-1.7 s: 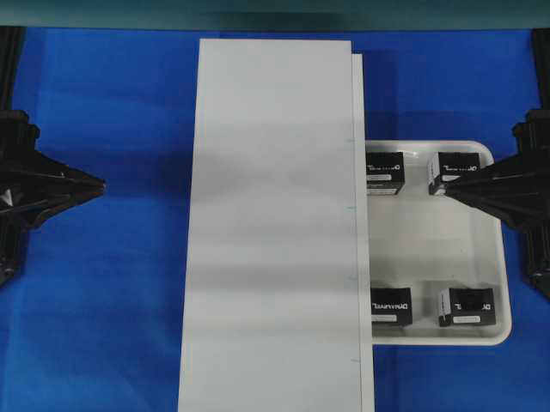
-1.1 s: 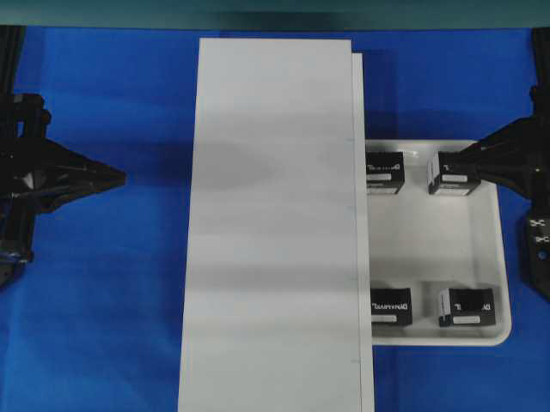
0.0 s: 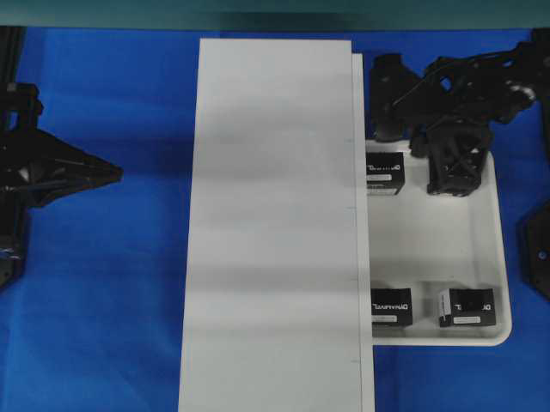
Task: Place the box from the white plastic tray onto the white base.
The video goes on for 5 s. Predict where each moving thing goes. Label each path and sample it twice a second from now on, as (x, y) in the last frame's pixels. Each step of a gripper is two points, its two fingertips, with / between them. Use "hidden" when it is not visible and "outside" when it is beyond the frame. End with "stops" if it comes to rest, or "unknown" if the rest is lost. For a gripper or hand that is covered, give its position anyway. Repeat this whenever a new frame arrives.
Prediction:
black box with white label: (383, 173) (383, 173) (383, 173) (383, 173) (383, 173) (386, 147) (389, 121) (391, 95) (351, 90) (340, 105) (337, 111)
robot's left gripper: (98, 155)/(98, 155) (102, 159)/(102, 159) (113, 171)/(113, 171) (113, 170)/(113, 171) (112, 170)/(112, 170) (110, 169)/(110, 169) (112, 168)/(112, 168) (111, 167)/(111, 167) (112, 168)/(112, 168) (113, 173)/(113, 173) (117, 176)/(117, 176)
robot's right gripper: (411, 164)/(410, 147) (390, 191)/(387, 134) (383, 198)/(381, 144) (377, 200)/(376, 147) (377, 200)/(377, 155) (398, 200)/(397, 169) (415, 165)/(412, 129) (393, 117)/(391, 79) (346, 109)/(347, 73) (334, 128)/(335, 94) (330, 136)/(331, 103)

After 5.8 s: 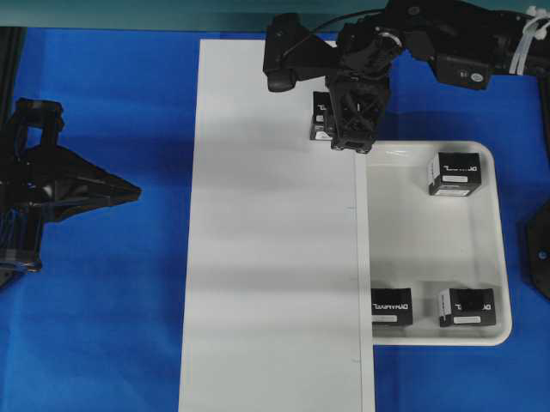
robot's left gripper: (122, 178)/(122, 178) (122, 178)/(122, 178) (122, 179)/(122, 179) (120, 183)/(120, 183) (106, 178)/(106, 178) (106, 178)/(106, 178) (106, 178)/(106, 178) (105, 177)/(105, 177) (106, 178)/(106, 178) (106, 177)/(106, 178) (114, 181)/(114, 181)
robot's right gripper: (329, 137)/(329, 104) (331, 135)/(331, 103) (328, 145)/(329, 90) (324, 142)/(326, 85) (330, 124)/(336, 56) (372, 120)/(385, 44) (438, 157)/(447, 77) (480, 186)/(481, 104) (478, 190)/(480, 109) (475, 191)/(477, 111) (473, 191)/(475, 112)

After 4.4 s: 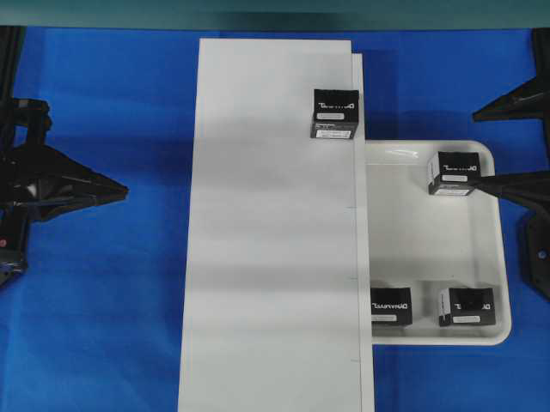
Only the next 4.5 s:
robot's right gripper: (476, 191)/(478, 112) (473, 191)/(475, 112) (469, 192)/(471, 114) (467, 192)/(470, 115) stops

